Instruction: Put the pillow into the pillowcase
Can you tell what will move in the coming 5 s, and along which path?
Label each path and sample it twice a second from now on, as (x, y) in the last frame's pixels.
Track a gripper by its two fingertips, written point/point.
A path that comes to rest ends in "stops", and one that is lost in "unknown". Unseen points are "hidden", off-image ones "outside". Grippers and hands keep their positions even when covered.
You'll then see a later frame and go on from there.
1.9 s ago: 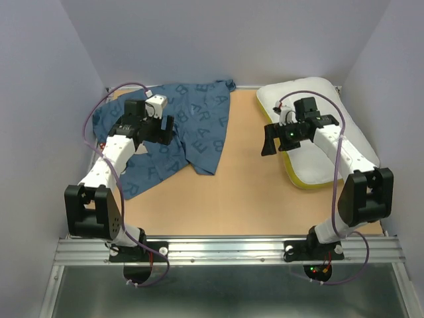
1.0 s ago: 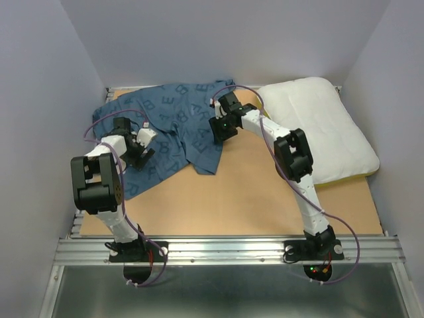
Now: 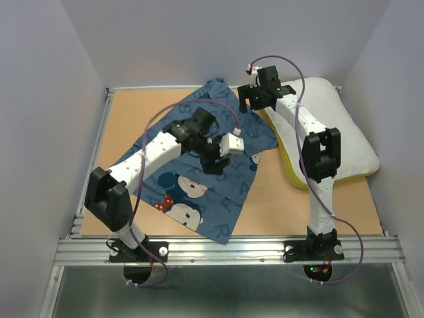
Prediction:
blue patterned pillowcase: (196, 166) (196, 166) (196, 166) (197, 164) (198, 162) (200, 158) (200, 158) (198, 156) (191, 151) (185, 147) (183, 146)
robot's left gripper: (221, 159)/(222, 174) (180, 110)/(189, 118) (166, 106)/(175, 112) (168, 116)/(168, 116) (127, 153)/(127, 153) (127, 127)/(141, 135) (150, 115)/(161, 121) (142, 118)/(146, 120) (110, 150)/(110, 150) (131, 130)/(137, 132) (139, 143)/(142, 144)
robot's right gripper: (241, 109)/(257, 105) (233, 157)/(246, 150) (224, 190)/(233, 180) (227, 190)/(236, 180) (239, 155)/(251, 147) (243, 151)/(257, 142) (243, 184)/(255, 175) (245, 183)/(258, 174) (244, 145)/(257, 136) (248, 150)/(262, 141) (243, 194)/(254, 184)

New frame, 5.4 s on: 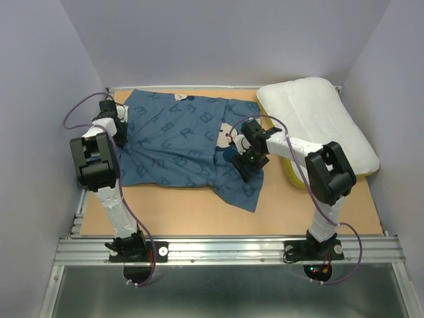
blue patterned pillowcase: (182, 144) (178, 144) (178, 144) (178, 144) (178, 144) (178, 144) (178, 144) (177, 145) (176, 146) (174, 150) (174, 154)
white pillow with yellow edge: (317, 131) (317, 131) (317, 131) (316, 136) (314, 151) (314, 157) (314, 158) (310, 154) (294, 156) (282, 168) (278, 178)
robot's left gripper: (121, 145)/(122, 145) (125, 131)/(139, 133) (134, 127)/(152, 130) (149, 127)/(167, 131) (204, 130)/(221, 139) (201, 135)/(215, 142) (202, 136)/(216, 145) (200, 139)/(203, 142) (203, 140)/(203, 140) (203, 137)/(203, 137) (205, 146)/(205, 146)
robot's right gripper: (247, 180)/(258, 169) (265, 118)/(285, 111) (299, 113)/(318, 114) (304, 121)/(304, 121) (305, 136)/(305, 136) (305, 143)/(305, 143) (305, 143)/(305, 143) (304, 141)/(304, 141) (279, 132)/(279, 132) (267, 155)/(267, 155) (265, 162)/(265, 162)

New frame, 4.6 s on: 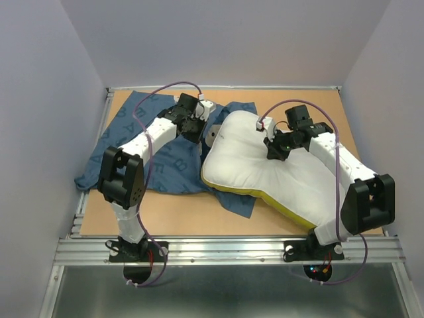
white pillow with yellow edge: (284, 170) (276, 180) (269, 170) (262, 156) (255, 143) (256, 139) (253, 138) (254, 143) (254, 147) stops
robot's left gripper: (202, 141)/(202, 141) (206, 146)/(206, 146) (206, 149)/(206, 149) (203, 153)/(203, 153) (206, 153)/(206, 153) (209, 159)/(209, 159) (225, 132)/(226, 134) (201, 129)/(203, 148) (220, 181)/(212, 196) (220, 180)/(212, 198) (214, 178)/(210, 199)
robot's right gripper: (268, 157)/(268, 157) (261, 172)/(261, 172) (257, 164)/(257, 164) (253, 133)/(253, 133) (244, 137)/(244, 137) (243, 134)/(243, 134) (238, 135)/(238, 135) (232, 137)/(232, 137) (229, 139)/(229, 139) (221, 140)/(234, 133) (213, 174)/(220, 162)

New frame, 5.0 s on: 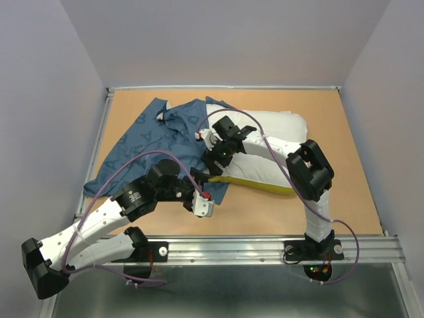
blue patterned pillowcase: (167, 152) (167, 152) (167, 152) (167, 155) (168, 163) (173, 173) stops
white pillow with yellow edge: (256, 150) (256, 150) (256, 150) (254, 153) (254, 167) (262, 169) (262, 170) (262, 170) (262, 170) (262, 170) (257, 172)
robot's left gripper: (214, 178)/(210, 199) (214, 190)/(205, 206) (218, 184)/(209, 197) (232, 193)/(232, 193) (255, 204)/(248, 212) (216, 128)/(226, 157) (209, 88)/(222, 97) (216, 111)/(227, 118) (211, 116)/(220, 121) (217, 120)/(218, 120) (230, 120)/(230, 120)
robot's right gripper: (213, 174)/(220, 162) (216, 166)/(216, 166) (215, 167)/(215, 166) (212, 166)/(212, 165) (207, 174)/(207, 174) (214, 183)/(221, 176) (241, 135)/(255, 127) (240, 144)/(253, 137) (239, 143)/(252, 136) (234, 136)/(247, 128) (229, 137)/(229, 137)

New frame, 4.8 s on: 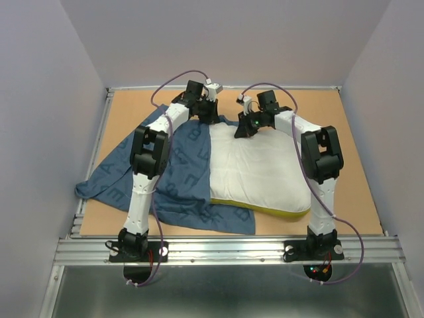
blue patterned pillowcase: (172, 174) (172, 175) (174, 175) (174, 175) (174, 175) (184, 175) (194, 176) (192, 176) (197, 165) (200, 155) (201, 152)
white pillow with yellow edge: (260, 170) (252, 176) (254, 180) (254, 182) (254, 184) (258, 185) (264, 186) (264, 185) (262, 187) (259, 186) (258, 184)
robot's left gripper: (221, 122)/(221, 122) (250, 118)/(250, 118) (209, 99)/(224, 102) (207, 126)/(220, 139) (216, 157)/(218, 160) (241, 158)/(241, 158) (243, 160)/(247, 171) (186, 147)/(197, 158) (189, 152)/(199, 156) (176, 133)/(191, 141) (165, 141)/(181, 156)
robot's right gripper: (235, 136)/(235, 136) (224, 137)/(224, 137) (233, 139)/(243, 133) (239, 143)/(251, 136) (241, 169)/(247, 167) (239, 170)/(243, 169) (240, 160)/(246, 162) (241, 175)/(251, 159) (232, 210)/(236, 188) (222, 189)/(232, 171) (221, 197)/(231, 179)

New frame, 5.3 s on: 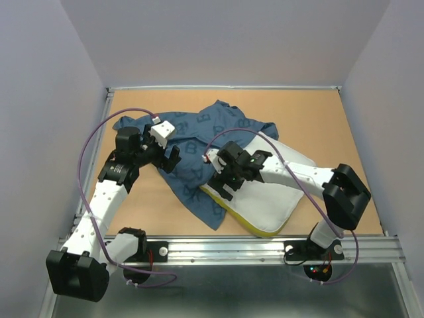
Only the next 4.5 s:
blue patterned pillowcase: (201, 150) (201, 149) (199, 144) (196, 134) (196, 136) (194, 140) (195, 144) (198, 144) (203, 142) (211, 132)
white pillow with yellow edge: (257, 184) (257, 183) (257, 176) (253, 166) (250, 165) (245, 162) (245, 173) (246, 176) (231, 176) (198, 167)
robot's left gripper: (164, 143)/(181, 158) (164, 142)/(181, 157) (187, 181)/(187, 204) (212, 192)/(210, 214) (213, 195)/(213, 195) (244, 220)/(244, 220) (237, 218)/(232, 231) (201, 160)/(207, 172) (194, 142)/(202, 147) (212, 131)/(222, 147)
robot's right gripper: (222, 197)/(233, 178) (223, 208)/(233, 189) (225, 180)/(225, 180) (223, 165)/(224, 165) (224, 166)/(225, 165) (203, 159)/(204, 158) (200, 171)/(208, 163) (250, 146)/(260, 139) (244, 165)/(249, 162) (255, 152)/(266, 151)

